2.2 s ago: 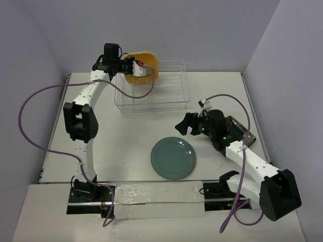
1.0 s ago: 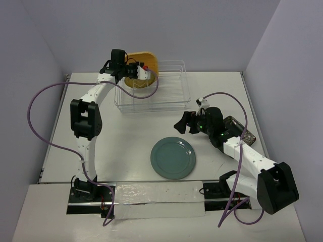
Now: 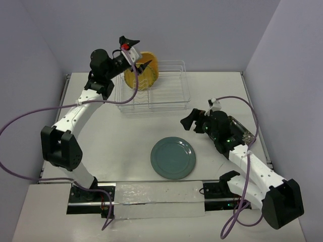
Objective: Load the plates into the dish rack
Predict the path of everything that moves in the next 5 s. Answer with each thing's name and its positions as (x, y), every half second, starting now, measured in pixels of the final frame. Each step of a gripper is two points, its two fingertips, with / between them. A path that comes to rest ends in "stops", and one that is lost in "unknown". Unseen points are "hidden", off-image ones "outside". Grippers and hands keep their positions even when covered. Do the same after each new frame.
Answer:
round teal plate: (173, 158) (173, 158) (173, 158) (172, 158) (171, 160) (174, 162) (176, 161) (173, 156) (171, 142) (171, 110) (160, 76)
robot's left gripper: (140, 42)/(152, 60) (144, 98)/(158, 100) (146, 142)/(158, 140) (150, 155)/(160, 154) (151, 159)/(160, 158) (155, 161)/(157, 161) (158, 160)/(159, 160) (156, 158)/(157, 158) (146, 136)/(157, 135) (112, 118)/(126, 110) (100, 124)/(114, 113)
robot's right gripper: (181, 120)/(195, 122) (187, 142)/(200, 147) (184, 147)/(196, 153) (181, 150)/(191, 155) (180, 156)/(188, 160) (180, 157)/(187, 162) (182, 157)/(187, 159) (184, 156)/(184, 156) (183, 144)/(183, 144) (186, 109)/(187, 109) (172, 63)/(173, 62)

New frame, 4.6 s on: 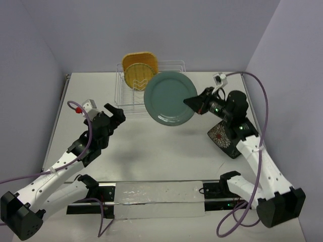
round teal plate: (171, 98) (156, 68) (144, 57) (137, 67) (137, 72) (137, 77) stops
robot's left gripper: (107, 119)/(121, 109) (100, 125)/(114, 115) (95, 126)/(109, 116) (94, 129)/(108, 119) (95, 130)/(109, 120) (96, 129)/(111, 119) (97, 128)/(111, 119) (97, 128)/(112, 118) (104, 118)/(119, 110) (133, 105)/(146, 106) (161, 109)/(173, 114)
robot's right gripper: (185, 99)/(185, 99) (167, 56)/(168, 54) (155, 49)/(155, 47) (144, 60)/(144, 58) (144, 66)/(144, 65) (144, 70)/(144, 69) (143, 71)/(144, 68) (144, 73)/(147, 61) (164, 55)/(180, 43) (202, 107)/(217, 115) (232, 130)/(241, 145)

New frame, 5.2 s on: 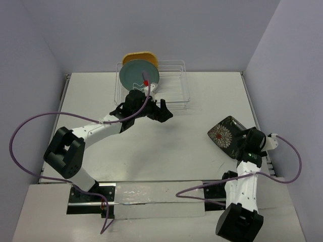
square black floral plate: (232, 137) (232, 137) (229, 133) (229, 128) (226, 118) (209, 89) (179, 61) (150, 58) (139, 76) stops
robot's left gripper: (161, 110)/(172, 115) (159, 111)/(171, 116) (154, 105)/(166, 110) (149, 105)/(161, 108) (148, 106)/(160, 108) (140, 102)/(153, 103) (119, 109)/(132, 104) (103, 124)/(115, 115) (97, 128)/(109, 117) stops
robot's right gripper: (239, 135)/(246, 150) (240, 141)/(244, 157) (238, 139)/(240, 147) (235, 141)/(235, 141) (243, 131)/(243, 131) (226, 93)/(226, 93) (194, 58)/(195, 58) (160, 51)/(160, 51) (141, 67)/(141, 67) stops

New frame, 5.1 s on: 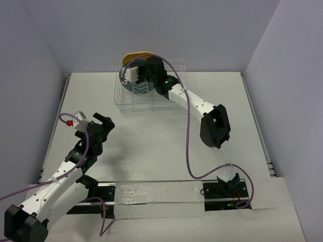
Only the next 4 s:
square black floral plate: (140, 77) (139, 80) stops
robot's left gripper: (96, 129)/(109, 118) (98, 129)/(110, 118) (99, 128)/(111, 118) (99, 129)/(111, 119) (100, 128)/(113, 118) (101, 128)/(114, 118) (101, 125)/(114, 115) (100, 119)/(112, 109) (97, 120)/(108, 109)
robot's right gripper: (139, 65)/(139, 65) (137, 68)/(136, 67) (137, 69)/(137, 68) (138, 73)/(138, 73) (139, 77)/(139, 75) (137, 75)/(138, 61) (136, 58)/(144, 42) (177, 58)/(198, 53) (212, 106)/(226, 113)

